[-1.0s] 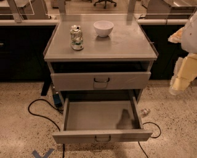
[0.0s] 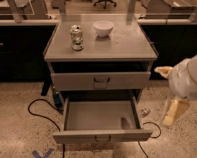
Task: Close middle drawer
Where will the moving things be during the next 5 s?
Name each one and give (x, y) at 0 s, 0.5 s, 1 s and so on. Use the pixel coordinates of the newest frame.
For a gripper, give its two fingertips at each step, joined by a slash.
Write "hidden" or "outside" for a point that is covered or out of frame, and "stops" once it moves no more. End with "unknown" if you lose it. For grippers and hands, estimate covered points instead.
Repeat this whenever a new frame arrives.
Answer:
gray drawer with dark handle: (102, 118) (102, 118) (102, 118) (102, 118) (102, 118) (102, 118) (102, 117) (101, 112) (101, 106) (100, 102) (100, 100)
robot gripper: (155, 70)/(164, 126) (139, 103)/(148, 147) (129, 135)/(135, 157) (126, 145)/(132, 157) (124, 149)/(130, 157) (125, 145)/(130, 157) (124, 139)/(132, 157) (122, 129)/(126, 153) (121, 119)/(121, 147) (116, 114)/(114, 141) (111, 111)/(110, 137)

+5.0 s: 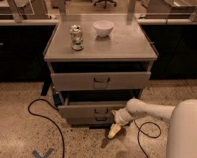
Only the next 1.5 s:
gray drawer with dark handle: (100, 100) (100, 100) (100, 97) (100, 95)
robot gripper: (111, 111)/(110, 137) (111, 111)/(110, 136) (112, 106)/(110, 129) (114, 101)/(111, 124)

